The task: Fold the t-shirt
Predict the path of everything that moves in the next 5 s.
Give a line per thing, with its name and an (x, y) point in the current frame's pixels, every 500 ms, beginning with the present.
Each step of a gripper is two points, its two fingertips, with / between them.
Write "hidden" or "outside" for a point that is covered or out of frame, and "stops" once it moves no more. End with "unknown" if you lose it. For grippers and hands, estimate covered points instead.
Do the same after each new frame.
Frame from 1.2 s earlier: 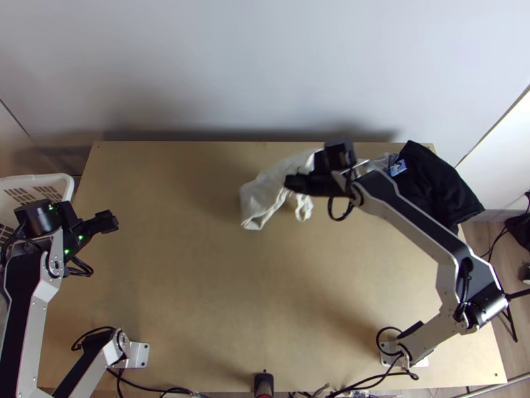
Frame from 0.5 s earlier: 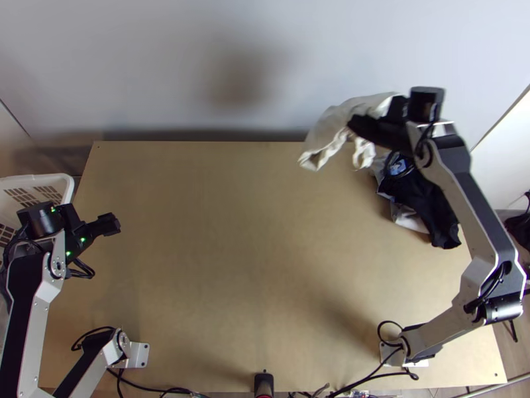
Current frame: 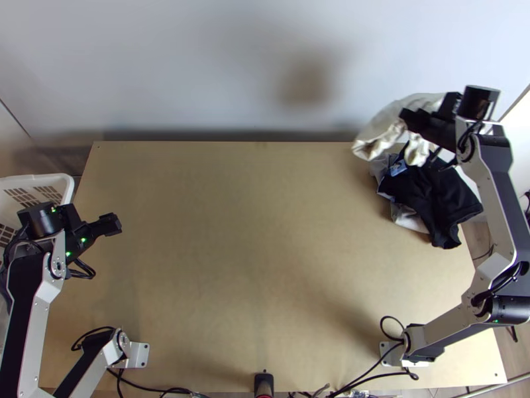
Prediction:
cream t-shirt: (403, 124) (439, 139) (439, 155) (435, 172) (438, 174) (441, 176) stops
robot's left gripper: (89, 226)/(118, 217) (93, 227)/(121, 219) (91, 229)/(120, 221) (95, 235)/(123, 227) (96, 242)/(124, 234) (97, 245)/(125, 237) (93, 241)/(121, 233) (112, 232)/(137, 230) (127, 240)/(152, 243) (123, 245)/(149, 246) (107, 249)/(136, 245)
robot's right gripper: (407, 115)/(409, 116) (448, 127)/(451, 128) (452, 156)/(455, 157) (439, 197)/(442, 197) (446, 190)/(458, 194) (431, 194)/(458, 206) (406, 211)/(434, 218) (396, 227)/(423, 228) (393, 237)/(422, 237) (388, 241)/(416, 242) (387, 242)/(415, 244)

